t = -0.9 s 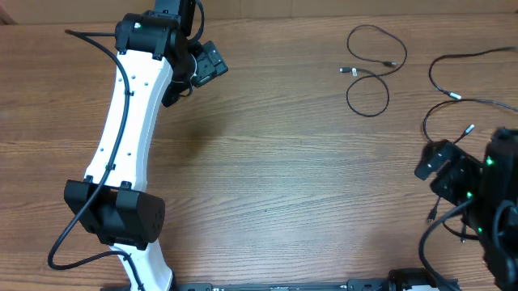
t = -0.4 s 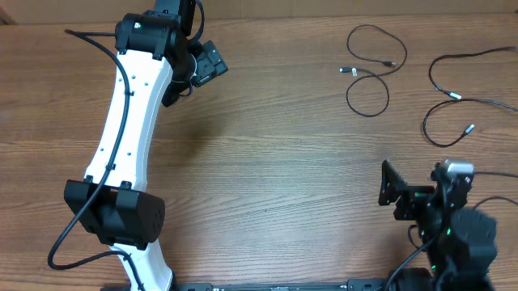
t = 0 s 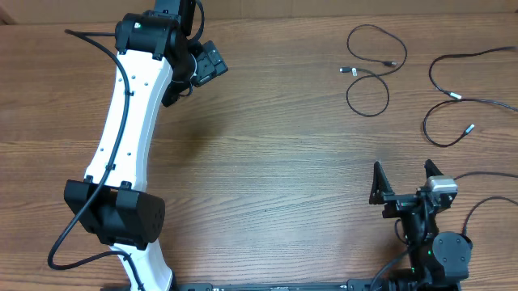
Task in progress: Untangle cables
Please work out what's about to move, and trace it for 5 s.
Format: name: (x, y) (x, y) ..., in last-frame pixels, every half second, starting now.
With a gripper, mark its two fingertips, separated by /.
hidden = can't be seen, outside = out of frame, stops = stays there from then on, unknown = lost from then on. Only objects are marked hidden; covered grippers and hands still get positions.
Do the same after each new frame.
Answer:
robot's left gripper: (180, 95)/(217, 72) (180, 95)/(217, 72) (180, 95)/(217, 72) (180, 95)/(217, 72) (180, 95)/(217, 72) (180, 95)/(217, 72) (199, 100)/(236, 84) (155, 154)/(195, 137) (144, 169)/(188, 161) (145, 167)/(191, 172) (142, 167)/(188, 172)

